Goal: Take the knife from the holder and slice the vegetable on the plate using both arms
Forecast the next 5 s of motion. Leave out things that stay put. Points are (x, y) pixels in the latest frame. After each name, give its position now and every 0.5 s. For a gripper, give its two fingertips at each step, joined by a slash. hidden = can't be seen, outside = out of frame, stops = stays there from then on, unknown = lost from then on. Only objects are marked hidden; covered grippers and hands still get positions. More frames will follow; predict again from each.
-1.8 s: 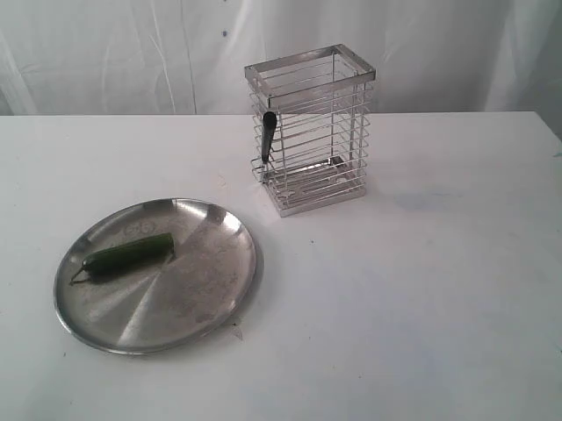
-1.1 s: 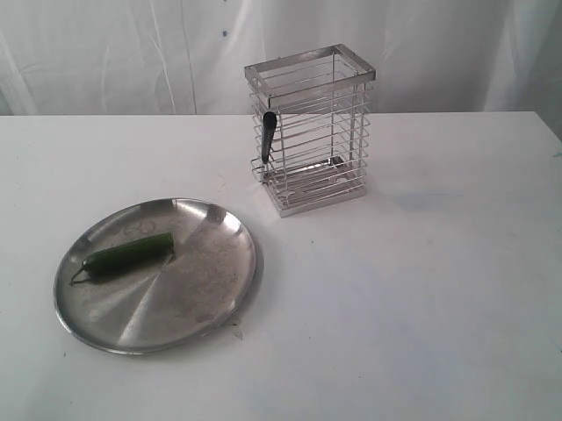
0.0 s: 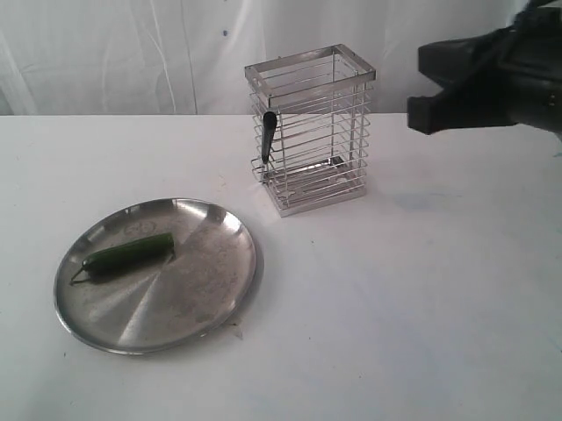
robot's right gripper: (422, 54)/(423, 54) outside outside outside (407, 176)/(407, 176) (292, 113)/(322, 99) (233, 112)/(274, 97) (234, 130)/(272, 119) (244, 145)/(274, 136) (244, 140)/(274, 131) (252, 133)/(267, 128)

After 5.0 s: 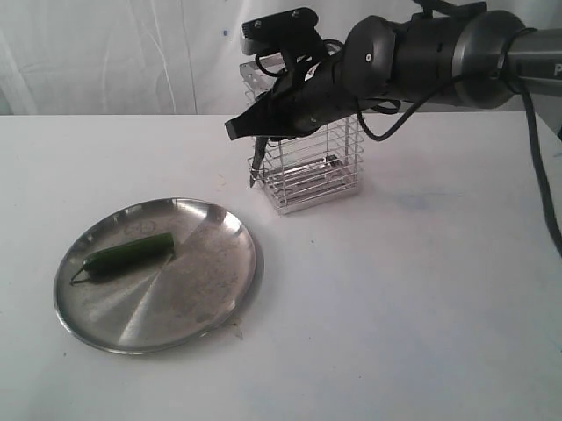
black knife: (261, 147) (256, 147) (269, 131) (299, 110) (254, 142) (199, 173) (184, 163) (180, 151) (176, 128) (161, 69) (151, 41)
metal wire holder: (306, 128) (290, 128) stops
robot's left gripper: outside outside outside outside outside outside outside outside outside (17, 296)/(19, 297) outside
robot's right gripper: (252, 133)/(267, 128) (257, 127)/(270, 123) (268, 100)/(281, 94) (305, 61)/(321, 53) (271, 125)/(289, 111) (188, 169)/(206, 155) (184, 155)/(203, 143) (184, 145)/(202, 133) (181, 117)/(202, 105) (185, 35)/(211, 28) (173, 28)/(201, 21)

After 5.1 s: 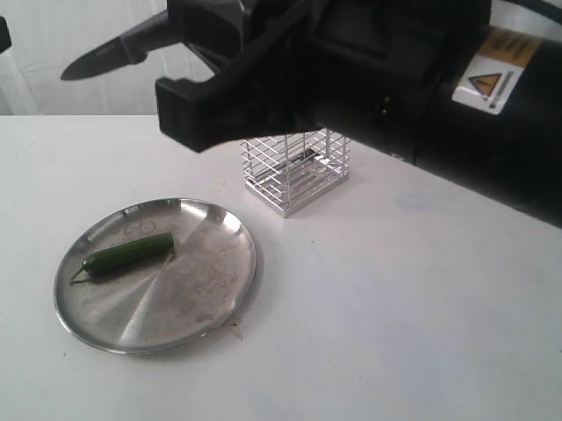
black knife: (149, 37) (140, 2) (148, 39) (133, 102) (128, 112) (148, 104) (167, 96) (200, 243) (198, 239) (194, 218) (194, 225)
green cucumber: (127, 254) (127, 254) (127, 254) (127, 254) (127, 254) (127, 254) (127, 254) (127, 254) (127, 254) (127, 254) (126, 267)
robot's left gripper: outside/(4, 28) (123, 181)/(139, 184) (124, 120)/(140, 122) (126, 120)/(142, 123) (128, 120)/(144, 123) (129, 120)/(144, 122) (125, 149)/(141, 153) (96, 218)/(133, 243) (113, 220)/(137, 259) (127, 236)/(148, 273) (131, 247)/(146, 265)
robot's right gripper: (173, 2)/outside outside (161, 19)/(189, 14) (162, 123)/(186, 114) (167, 153)/(190, 143) (166, 195)/(187, 184) (196, 163)/(217, 158) (220, 285)/(238, 280) (218, 284)/(235, 279) (214, 266)/(231, 262) (212, 260)/(230, 256)

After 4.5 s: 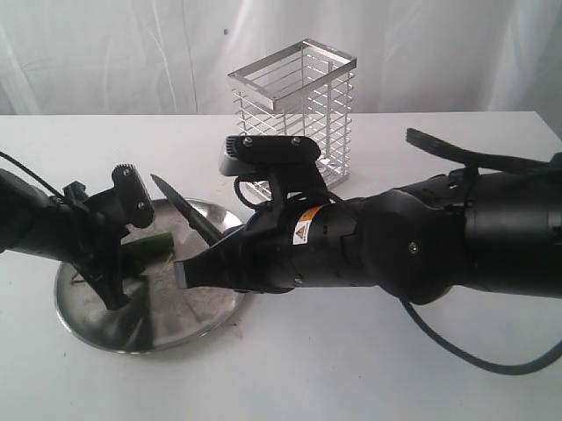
black knife: (194, 218) (194, 225) (195, 232) (195, 250) (195, 276) (195, 290) (193, 287) (190, 289) (186, 294) (184, 296) (184, 298)
round steel plate: (155, 275) (155, 277) (155, 278) (153, 280) (149, 284) stops
green cucumber: (127, 254) (126, 267) (124, 280) (122, 293) (119, 306) (118, 314) stops
robot's left gripper: (127, 236)/(148, 273) (131, 247)/(146, 265) (132, 230)/(154, 242) (116, 306)/(141, 315) (86, 241)/(127, 252) (85, 241)/(127, 250) (85, 241)/(127, 250) (89, 242)/(130, 250) (89, 242)/(130, 250) (95, 243)/(136, 252) (99, 244)/(140, 252)
robot's right gripper: (214, 266)/(231, 262) (212, 260)/(230, 256) (217, 270)/(234, 264) (227, 291)/(243, 282) (232, 325)/(247, 313) (227, 329)/(242, 318) (225, 327)/(241, 316) (224, 331)/(239, 320) (215, 336)/(231, 326) (211, 334)/(227, 324) (214, 344)/(229, 334)

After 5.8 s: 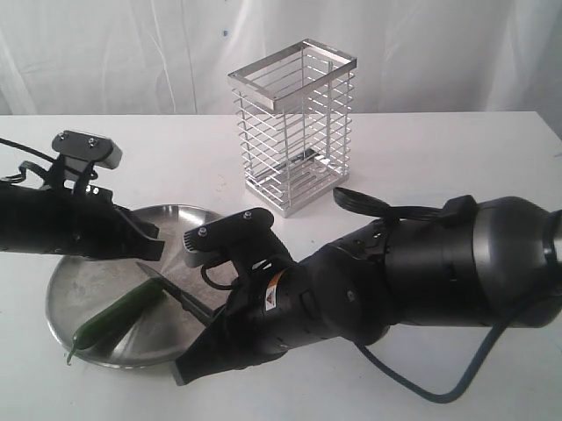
black knife: (184, 298) (184, 298) (184, 305) (184, 307) (185, 308) (186, 309) (186, 313) (174, 296) (171, 299) stops
robot's left gripper: (157, 236)/(160, 237) (161, 251)/(164, 251) (161, 272)/(164, 273) (142, 241)/(144, 242) (137, 240)/(140, 241) (148, 255)/(151, 256) (156, 270)/(159, 271) (136, 227)/(139, 228) (143, 230)/(146, 231) (146, 244)/(149, 245) (136, 249)/(139, 250)
robot's right gripper: (214, 345)/(229, 336) (214, 346)/(230, 336) (215, 348)/(230, 338) (216, 352)/(231, 342) (221, 367)/(236, 357) (221, 367)/(236, 357) (221, 368)/(237, 358) (199, 351)/(214, 342) (192, 347)/(207, 338) (188, 349)/(203, 339) (186, 349)/(201, 339)

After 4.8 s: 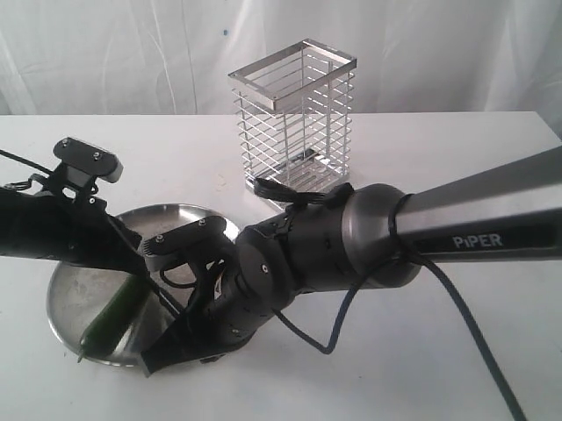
black knife: (169, 300) (167, 301) (174, 297) (181, 293) (189, 289) (189, 294) (189, 298) (190, 303) (191, 307) (203, 306) (209, 289)
green cucumber: (116, 315) (114, 316) (121, 311) (128, 307) (134, 303) (136, 303) (137, 303) (131, 307) (125, 312) stops
robot's left gripper: (140, 242)/(143, 243) (135, 250)/(138, 251) (139, 262)/(141, 263) (144, 231)/(158, 236) (141, 238)/(167, 247) (140, 238)/(167, 247) (145, 251)/(171, 259) (155, 241)/(180, 248) (148, 261)/(173, 268) (142, 259)/(167, 266) (138, 226)/(165, 233)
robot's right gripper: (187, 350)/(202, 340) (186, 350)/(201, 340) (190, 352)/(205, 343) (222, 336)/(236, 325) (212, 338)/(227, 329) (208, 347)/(223, 338) (209, 352)/(224, 342) (211, 354)/(226, 345) (222, 366)/(237, 356) (266, 369)/(280, 356) (256, 348)/(270, 336)

